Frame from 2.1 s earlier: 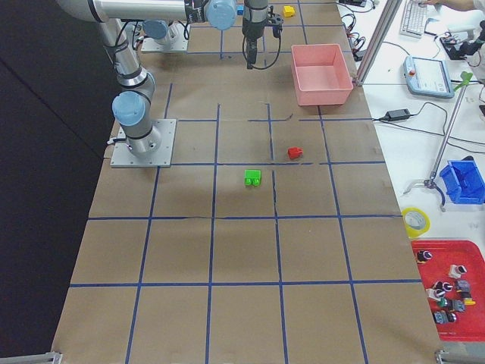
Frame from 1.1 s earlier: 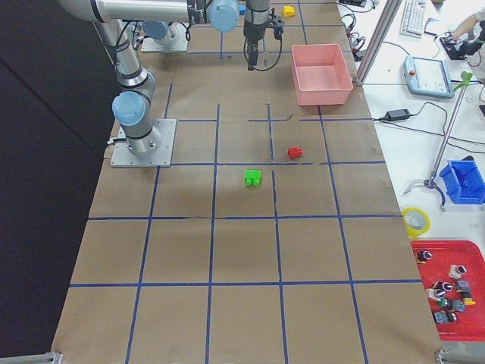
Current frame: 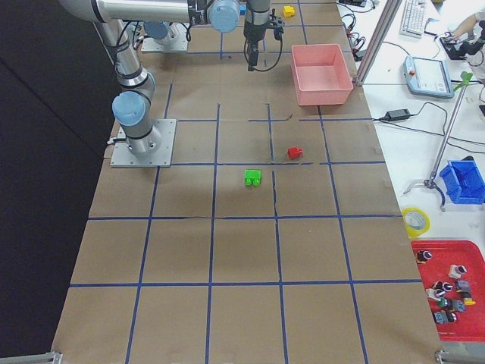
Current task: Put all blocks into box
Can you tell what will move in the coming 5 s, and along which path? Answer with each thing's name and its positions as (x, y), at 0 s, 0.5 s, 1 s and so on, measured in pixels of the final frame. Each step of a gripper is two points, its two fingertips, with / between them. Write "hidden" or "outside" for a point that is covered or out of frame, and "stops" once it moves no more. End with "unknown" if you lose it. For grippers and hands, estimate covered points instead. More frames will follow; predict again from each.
robot's left gripper: outside outside outside outside outside outside (248, 1)/(249, 7) (249, 7)/(249, 13) stops
robot's right gripper: (250, 55)/(251, 71) (251, 56)/(253, 72) (256, 74)/(259, 91) (261, 111)/(264, 130) (259, 139)/(259, 159) (260, 151)/(261, 170) (256, 164)/(257, 183) (254, 167)/(254, 186) (252, 169)/(253, 187) stops

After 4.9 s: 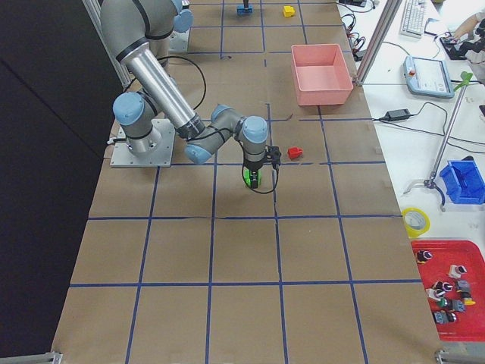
green block: (252, 177) (252, 178) (254, 177) (261, 169) (268, 161) (274, 151) (280, 140) (288, 123) (300, 95) (313, 67) (320, 58)
blue block: (245, 10) hidden hidden hidden (314, 21) (315, 37) (316, 57) (318, 70) stops
robot's left gripper: (247, 9)/(248, 13) outside/(251, 4) outside outside (312, 14)/(316, 19) (319, 38)/(322, 44) (320, 46)/(325, 54) (322, 31)/(328, 40) outside/(324, 6) outside outside
robot's right gripper: (252, 170)/(253, 188) (251, 172)/(252, 189) (249, 176)/(250, 188) (252, 173)/(253, 186) (265, 161)/(267, 174) (274, 149)/(276, 162) (282, 133)/(283, 146) (286, 123)/(287, 136) (301, 95)/(303, 106) (312, 66)/(312, 77) (320, 55)/(320, 66)

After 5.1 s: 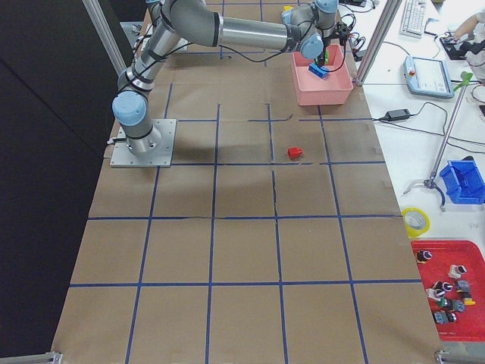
green block: (321, 57) (324, 66) (327, 74) (329, 81) stops
robot's left gripper: outside outside outside outside (299, 6)/(285, 7) (295, 8)/(282, 9) (293, 10)/(279, 11) stops
robot's right gripper: (321, 54)/(322, 65) (326, 49)/(327, 65) (322, 55)/(324, 70) (319, 77)/(323, 93) (304, 106)/(309, 123) (297, 130)/(302, 147) (294, 139)/(299, 155) (292, 142)/(297, 158) (292, 148)/(294, 156) (297, 146)/(299, 153) (306, 121)/(308, 128)

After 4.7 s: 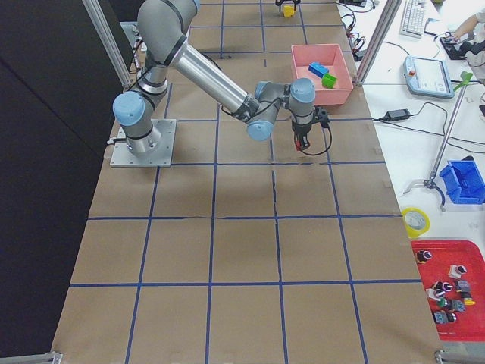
red block: (301, 144) hidden hidden hidden hidden (305, 77) stops
yellow block: (289, 11) (290, 8) (292, 5) (294, 1) hidden hidden hidden (317, 33) (318, 50) (319, 63) (319, 63)
robot's left gripper: (294, 11)/(281, 12) (294, 12)/(283, 13) (294, 10)/(285, 11) (299, 1)/(290, 2) outside outside/(307, 3) (318, 12)/(315, 16) (319, 30)/(319, 35) (320, 50)/(321, 55) (317, 44)/(319, 53) (306, 11)/(307, 19)
robot's right gripper: (302, 139)/(304, 145) (310, 100)/(311, 107) (311, 66)/(310, 73) (314, 56)/(313, 62) (313, 50)/(311, 62) (312, 49)/(312, 67) (297, 52)/(299, 69) (266, 55)/(269, 70) (246, 59)/(247, 73) (245, 49)/(246, 64) (244, 47)/(245, 62)

